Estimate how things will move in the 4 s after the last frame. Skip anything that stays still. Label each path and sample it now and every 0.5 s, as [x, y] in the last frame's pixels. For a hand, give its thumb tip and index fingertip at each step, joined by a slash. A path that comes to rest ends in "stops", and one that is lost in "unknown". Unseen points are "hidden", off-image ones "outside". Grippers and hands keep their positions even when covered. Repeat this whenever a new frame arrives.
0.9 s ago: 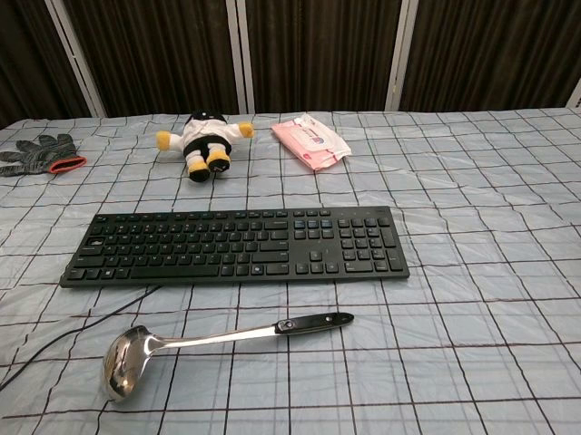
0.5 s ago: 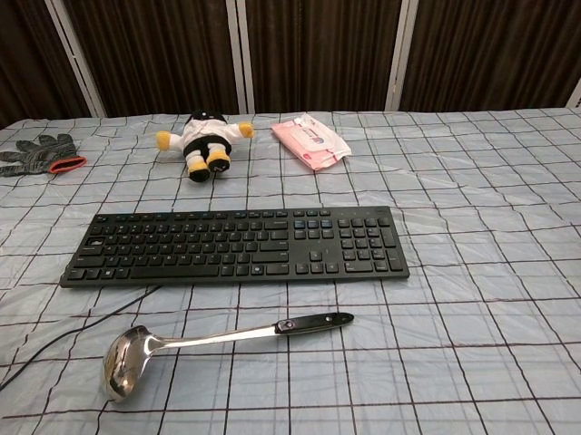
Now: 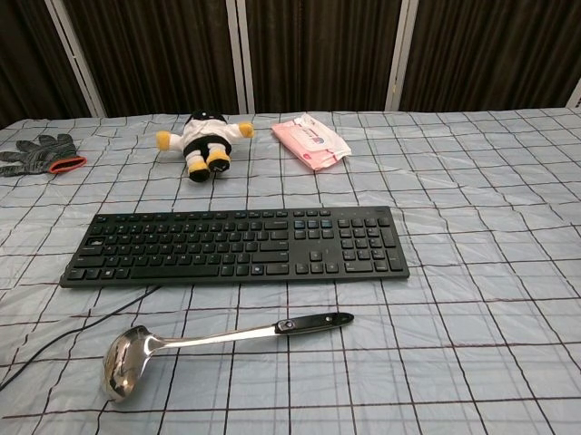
five-fingered robot hand: outside [0, 216]/[31, 175] [0, 234]/[68, 201] [27, 248]/[112, 226] [49, 250]/[126, 230] [65, 256]/[135, 237] [69, 258]/[138, 238] [58, 230]/[139, 200] outside

